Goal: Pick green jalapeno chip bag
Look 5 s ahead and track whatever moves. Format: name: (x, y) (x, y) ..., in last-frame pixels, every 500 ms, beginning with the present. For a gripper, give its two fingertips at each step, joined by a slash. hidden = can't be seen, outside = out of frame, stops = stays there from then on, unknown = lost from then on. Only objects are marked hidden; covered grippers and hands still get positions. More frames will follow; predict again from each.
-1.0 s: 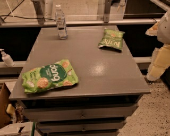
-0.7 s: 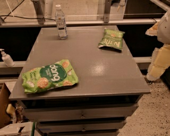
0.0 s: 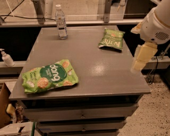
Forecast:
robot gripper with yellow fingers: (135, 72)/(132, 70) (125, 61)/(123, 59) (124, 49)/(121, 46) (124, 46)/(122, 44) (122, 47)/(120, 45) (117, 49)/(116, 47) (115, 50)/(114, 48) (114, 50)/(113, 47) (113, 50)/(112, 48) (113, 51)/(112, 48) (114, 50)/(113, 48)

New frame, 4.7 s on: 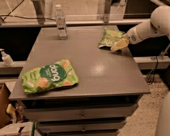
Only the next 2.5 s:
green Kettle jalapeno chip bag: (112, 40) (113, 40) (113, 40) (113, 37) (109, 31) (106, 24)
robot gripper with yellow fingers: (113, 51)/(112, 49) (115, 49)/(114, 47) (117, 48)/(116, 46) (117, 43)/(116, 41) (115, 33)/(114, 31) (114, 22)/(112, 20)

